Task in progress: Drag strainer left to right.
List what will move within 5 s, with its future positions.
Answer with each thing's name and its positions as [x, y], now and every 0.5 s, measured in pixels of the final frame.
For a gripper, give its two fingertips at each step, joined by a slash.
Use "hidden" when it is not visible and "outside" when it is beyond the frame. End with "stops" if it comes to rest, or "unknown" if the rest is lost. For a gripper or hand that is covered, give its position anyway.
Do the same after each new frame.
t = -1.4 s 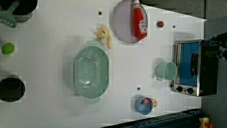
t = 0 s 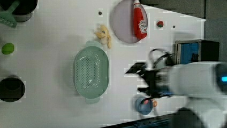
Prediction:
green oval strainer: [92, 72] [92, 72] [92, 72] [96, 71] [108, 69] [124, 69] [139, 68] [150, 68] [154, 69] stops
black robot gripper: [125, 73]/[137, 89] [93, 74]/[101, 92] [92, 66]/[97, 83] [99, 62]/[101, 78] [110, 62]/[112, 78] [125, 62]/[126, 77] [140, 61]/[140, 75] [150, 62]/[150, 76] [155, 62]/[156, 75] [159, 65]/[164, 79] [203, 64]/[209, 79]

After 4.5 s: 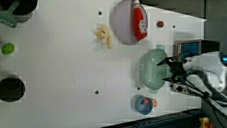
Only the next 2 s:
black robot gripper: [157, 65]/[162, 79] [201, 64]/[207, 79] outside [217, 66]/[226, 80] [214, 67]/[225, 81]

